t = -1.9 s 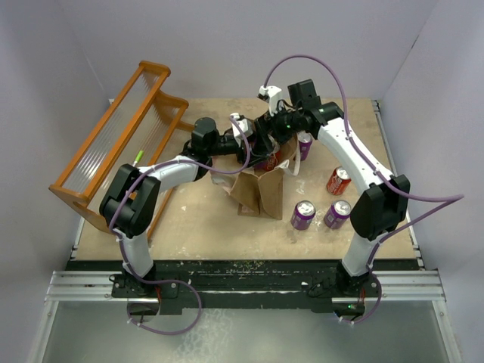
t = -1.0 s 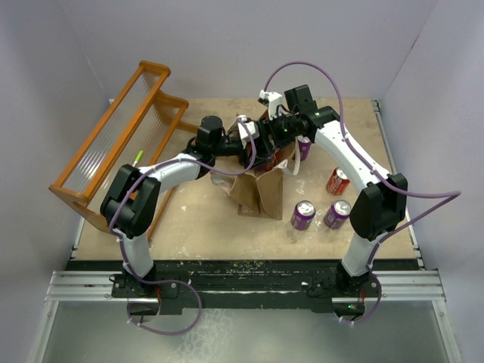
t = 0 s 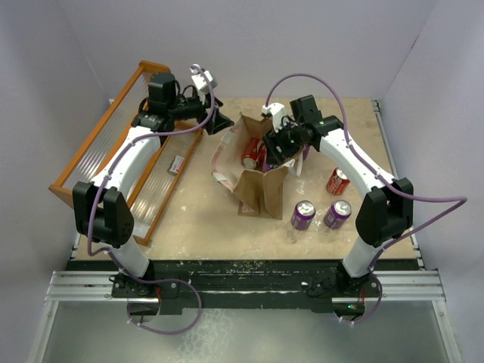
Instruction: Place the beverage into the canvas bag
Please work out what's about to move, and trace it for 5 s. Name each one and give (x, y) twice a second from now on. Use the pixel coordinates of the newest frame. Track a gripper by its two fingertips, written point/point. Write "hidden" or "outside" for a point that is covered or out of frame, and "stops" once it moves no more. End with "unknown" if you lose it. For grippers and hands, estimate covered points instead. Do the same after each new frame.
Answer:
robot's left gripper: (224, 105)/(234, 122) (219, 131)/(230, 148) (220, 137)/(227, 159) (220, 135)/(228, 157) (221, 132)/(228, 155) (223, 139)/(227, 162) (211, 125)/(224, 141) (223, 139)/(228, 144) (227, 134)/(227, 134) (226, 133)/(226, 133) (223, 132)/(223, 132)
robot's right gripper: (267, 161)/(279, 150) (265, 172)/(275, 159) (263, 174)/(273, 162) (261, 172)/(273, 158) (261, 159)/(276, 143) (245, 140)/(259, 123) (245, 151)/(259, 136) (243, 148)/(260, 136) (245, 157)/(261, 143) stops

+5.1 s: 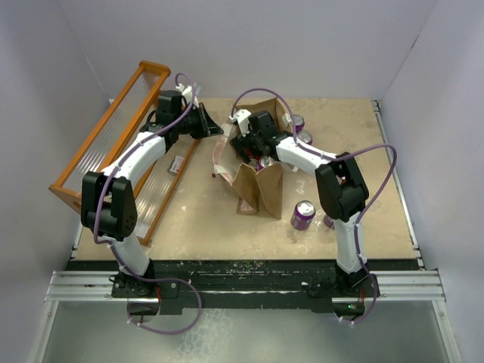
robot's left gripper: (223, 131)/(223, 131) (223, 129)/(223, 129) (223, 128)/(223, 128) (223, 127)/(223, 127) (225, 129)/(225, 129) (221, 114)/(229, 116) (248, 118)/(261, 128) (243, 145)/(259, 152) (244, 142)/(262, 149) stops
robot's right gripper: (244, 157)/(261, 142) (246, 157)/(262, 143) (247, 157)/(262, 144) (245, 151)/(258, 139) (243, 135)/(243, 135) (251, 120)/(260, 111) (284, 103)/(300, 94) (308, 101)/(326, 93) (291, 119)/(310, 109) (282, 119)/(301, 107) (281, 133)/(296, 120)

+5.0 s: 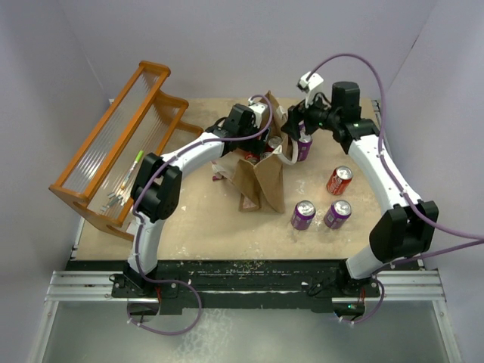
robot's left gripper: (245, 141)/(263, 149) (244, 146)/(262, 155) (245, 145)/(263, 153) (247, 144)/(266, 151) (245, 150)/(265, 158) (250, 151)/(266, 158) (252, 148)/(268, 154) (252, 143)/(268, 150) (254, 132)/(268, 141) (255, 122)/(268, 134) (252, 120)/(265, 131)
robot's right gripper: (281, 128)/(297, 115) (289, 162)/(299, 152) (289, 163)/(299, 154) (289, 160)/(298, 152) (287, 160)/(297, 152) (287, 157)/(298, 149) (287, 155)/(298, 148) (288, 154)/(298, 146) (289, 152)/(299, 145) (289, 150)/(299, 142) (288, 144)/(299, 136)

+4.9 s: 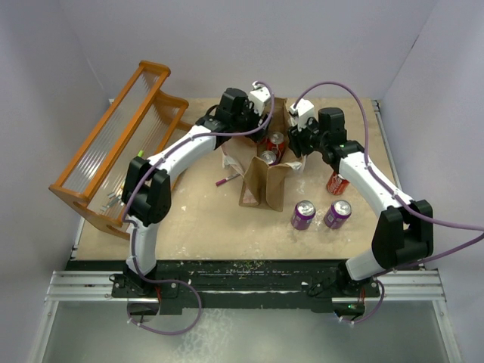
red cola can: hidden (260, 141) (258, 146) (258, 149) hidden (260, 147) (263, 147) (265, 147) stops
robot's left gripper: (254, 121)/(267, 132) (256, 121)/(267, 131) (257, 129)/(267, 141) (262, 138)/(268, 151) (264, 139)/(268, 152) (264, 137)/(270, 148) (266, 141)/(271, 151) (266, 142)/(271, 154) (264, 141)/(269, 153) (258, 120)/(267, 139) (229, 99)/(245, 119)
robot's right gripper: (289, 145)/(299, 138) (285, 139)/(297, 130) (283, 134)/(294, 126) (285, 133)/(296, 126) (285, 133)/(296, 126) (285, 133)/(296, 126) (285, 133)/(296, 126) (285, 133)/(296, 126) (285, 133)/(296, 126) (284, 133)/(296, 126) (284, 132)/(298, 121)

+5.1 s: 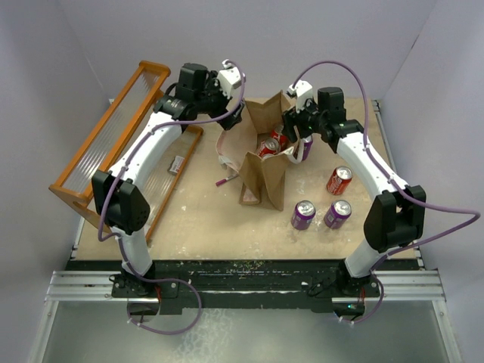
red cola can: (267, 149) (267, 150) (269, 154) (265, 155) (262, 157) (261, 157) (262, 158) (263, 158) stops
red cola can: (279, 137) (279, 138) (276, 141) (273, 141) (271, 141) stops
robot's left gripper: (224, 101)/(241, 120) (220, 130)/(232, 137) (232, 131)/(232, 131) (231, 121)/(231, 121) (222, 100)/(222, 100) (223, 103)/(231, 107) (235, 119)/(245, 124) (236, 142)/(239, 146) (236, 149)/(239, 155) (242, 120)/(248, 135) (268, 116)/(269, 141)
robot's right gripper: (284, 131)/(298, 120) (269, 121)/(284, 105) (262, 138)/(273, 123) (262, 148)/(272, 135) (260, 151)/(269, 139) (266, 161)/(272, 149) (264, 183)/(267, 170) (264, 183)/(267, 171) (273, 160)/(281, 150) (276, 132)/(287, 121) (291, 119)/(309, 108)

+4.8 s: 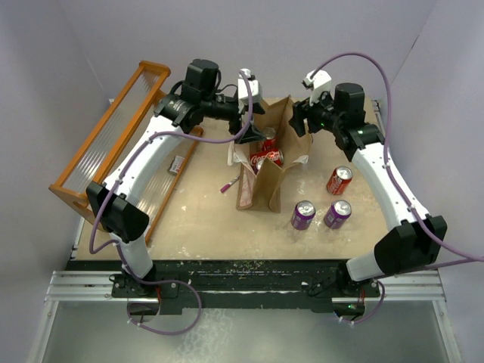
robot's left gripper: (265, 113)/(267, 137) (276, 151)/(273, 169) (273, 181)/(273, 182) (274, 197)/(274, 197) (268, 201)/(266, 204) (272, 167)/(267, 191) (266, 126)/(272, 148) (233, 94)/(250, 111) (222, 110)/(240, 120) (228, 123)/(242, 129) (230, 127)/(244, 132)
robot's right gripper: (289, 121)/(307, 110) (296, 117)/(313, 108) (298, 123)/(302, 121) (293, 126)/(294, 126) (292, 134)/(293, 133) (293, 134)/(296, 132) (290, 136)/(300, 127) (279, 129)/(289, 110) (274, 151)/(279, 131) (277, 158)/(278, 137) (276, 165)/(274, 144)

